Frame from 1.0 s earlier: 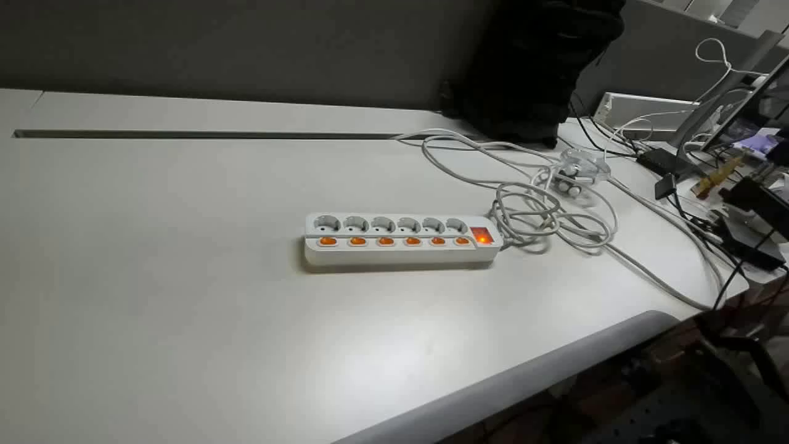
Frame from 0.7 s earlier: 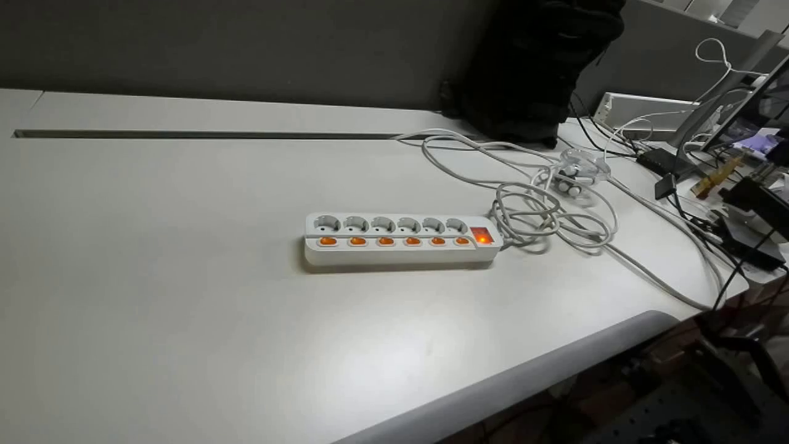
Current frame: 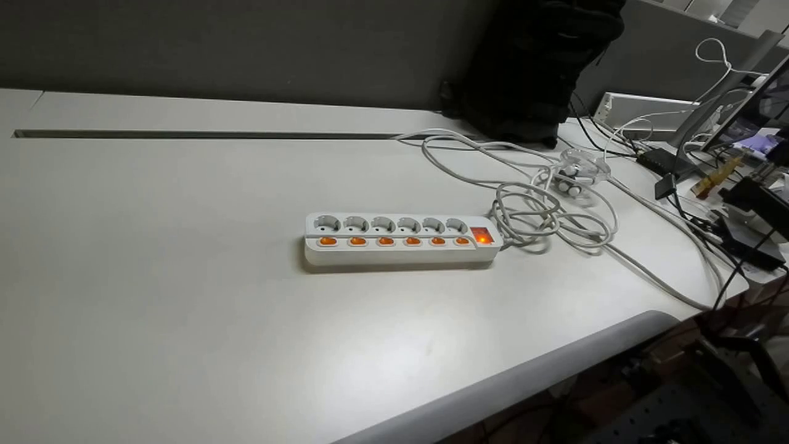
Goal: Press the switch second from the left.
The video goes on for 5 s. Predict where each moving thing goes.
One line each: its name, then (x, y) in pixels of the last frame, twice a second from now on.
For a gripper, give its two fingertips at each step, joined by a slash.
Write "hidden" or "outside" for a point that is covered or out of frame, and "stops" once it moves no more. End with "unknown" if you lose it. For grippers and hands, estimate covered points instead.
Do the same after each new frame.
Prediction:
black robot gripper: outside (438, 22)/(539, 19) (411, 146)/(488, 133) (409, 175)/(452, 168) (407, 204)/(417, 204) (393, 216)/(398, 216) (377, 225)/(382, 225) (369, 234)/(374, 234) (364, 243)/(369, 243) (360, 251)/(365, 249) (352, 246)/(357, 245)

